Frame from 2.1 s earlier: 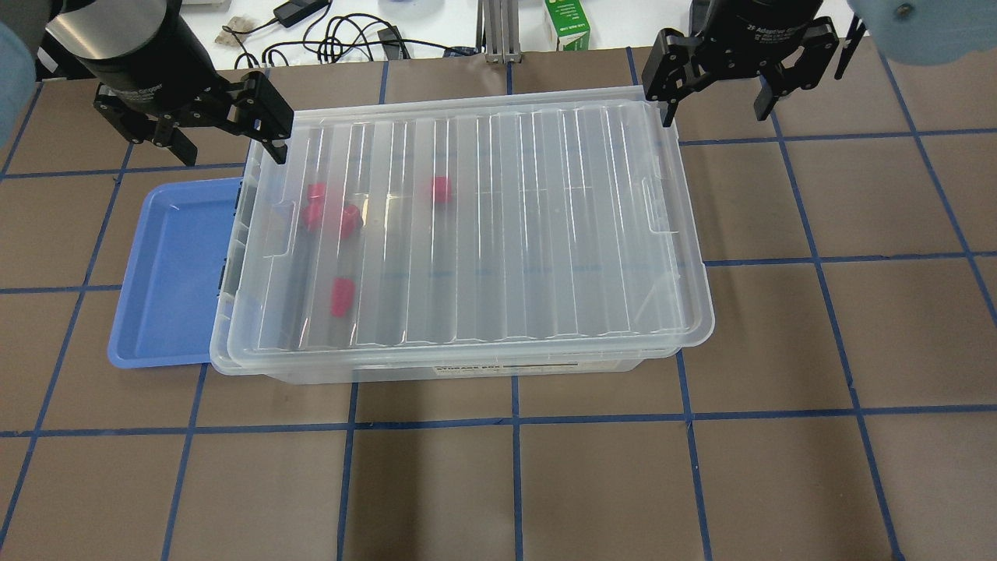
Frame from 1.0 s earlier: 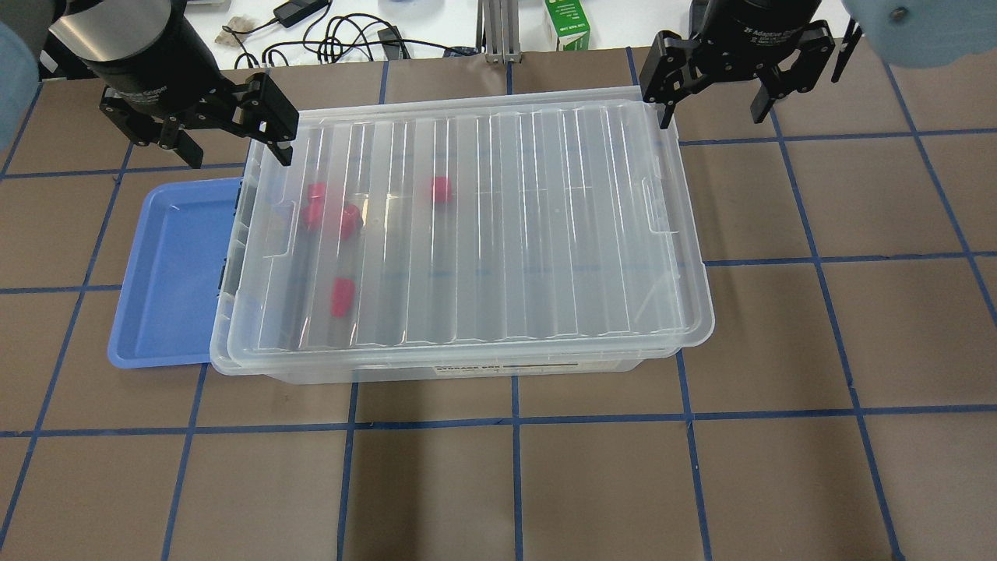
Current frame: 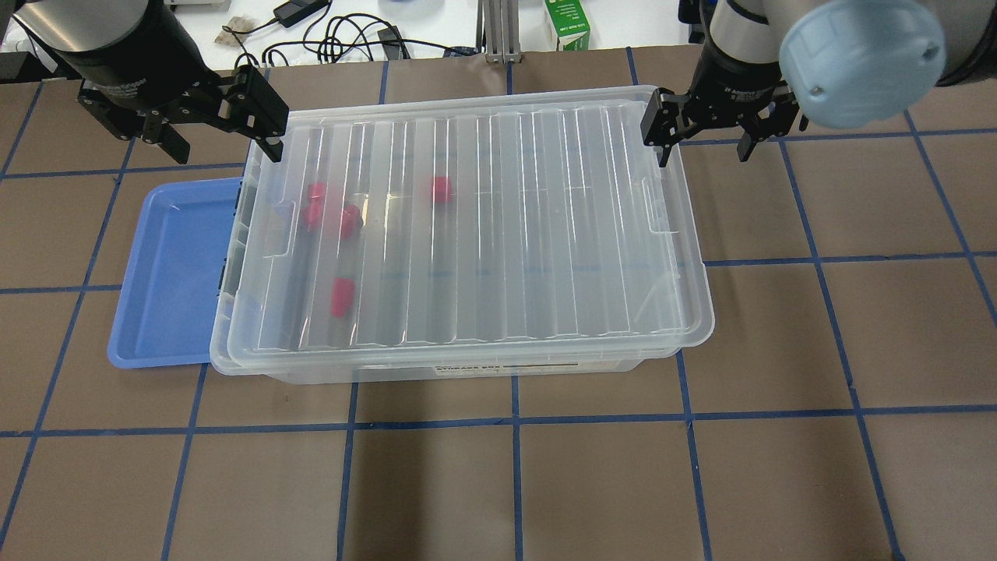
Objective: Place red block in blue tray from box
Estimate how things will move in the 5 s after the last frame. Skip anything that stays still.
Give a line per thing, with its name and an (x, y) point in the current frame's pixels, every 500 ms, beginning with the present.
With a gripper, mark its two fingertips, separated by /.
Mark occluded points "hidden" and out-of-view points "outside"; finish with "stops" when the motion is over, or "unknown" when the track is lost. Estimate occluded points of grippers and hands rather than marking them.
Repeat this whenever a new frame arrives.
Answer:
clear plastic box lid: (464, 221) (464, 221) (465, 221) (495, 220) (544, 217) (582, 215) (604, 214) (617, 215) stops
robot's left gripper: (192, 157)/(277, 155) (193, 183)/(278, 181) (195, 186)/(279, 183) (196, 186)/(281, 183) (197, 186)/(281, 183) (196, 185)/(281, 182) (194, 185)/(279, 182) (193, 185)/(278, 182) (195, 185)/(280, 182) (213, 197)/(293, 193) (268, 239)/(334, 237)
robot's right gripper: (666, 157)/(739, 154) (671, 190)/(737, 187) (675, 197)/(741, 193) (698, 200)/(764, 192) (748, 196)/(816, 187) (784, 193)/(852, 184) (801, 193)/(868, 183) (811, 194)/(878, 183) (822, 194)/(889, 183) (813, 149)/(881, 141) (827, 115)/(909, 110)

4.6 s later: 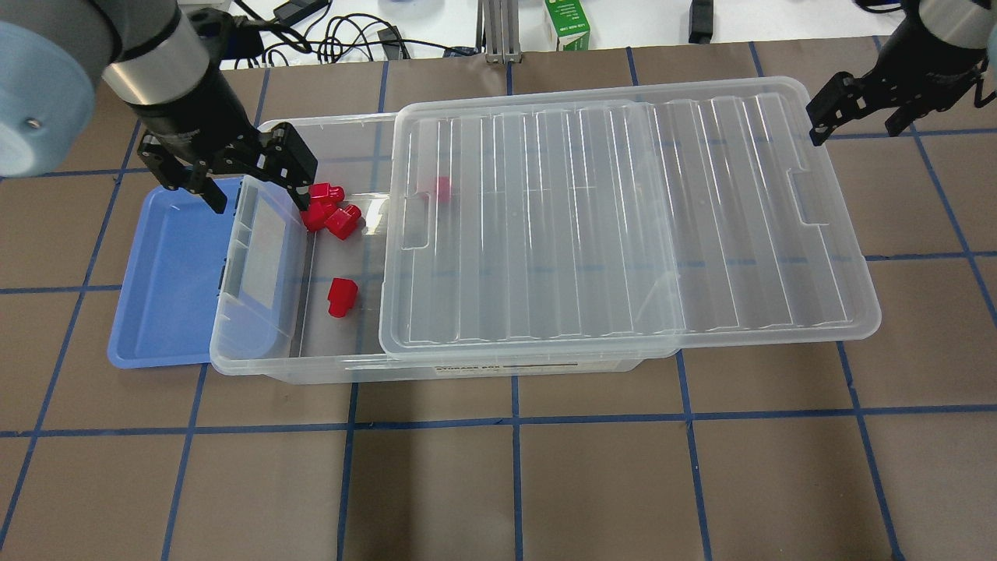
red block: (341, 296) (341, 296) (341, 296) (341, 296) (341, 296) (341, 296) (341, 296) (344, 295) (336, 275) (317, 249) (229, 227)
robot's left gripper: (226, 206)/(302, 203) (273, 243)/(338, 242) (298, 271)/(357, 270) (313, 293)/(368, 291) (316, 305)/(370, 300) (317, 308)/(370, 302) (322, 301)/(372, 296) (336, 300)/(366, 298) (337, 285)/(357, 284) (316, 253)/(338, 252) (216, 223)/(243, 223)
robot's right gripper: (817, 139)/(887, 131) (805, 112)/(890, 108) (676, 102)/(761, 103) (665, 109)/(749, 111) stops

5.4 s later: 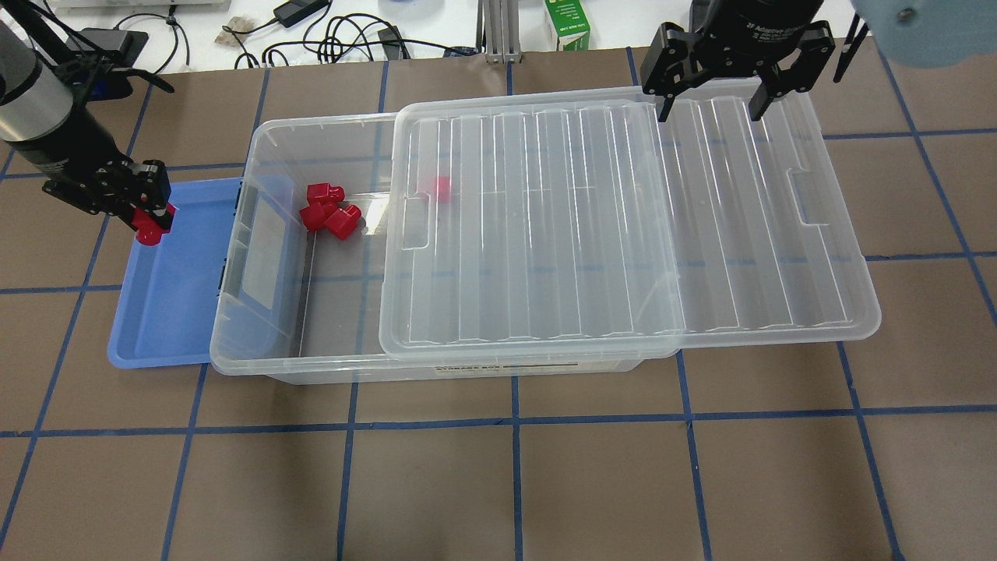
clear plastic box lid: (625, 215) (625, 215) (625, 215) (625, 215) (610, 215) (594, 215) (528, 218) (491, 220) (478, 221) (466, 222) (460, 223)
red block: (151, 223) (159, 232) (178, 256) (202, 285) stops
robot's left gripper: (146, 227)/(170, 225) (155, 231)/(175, 228) (171, 267)/(190, 263) (153, 262)/(195, 254) (120, 229)/(177, 220) (148, 186)/(217, 185) (171, 188)/(248, 198) (214, 184)/(294, 193) (207, 168)/(290, 178) (209, 167)/(291, 173) (196, 165)/(278, 166)
robot's right gripper: (667, 112)/(751, 112) (781, 94)/(862, 89) (872, 162)/(943, 156) (853, 211)/(920, 205) (847, 207)/(913, 202) (815, 204)/(879, 200) (752, 203)/(816, 200) (702, 203)/(766, 202) (691, 189)/(756, 186) (669, 137)/(743, 134) (640, 120)/(724, 123)

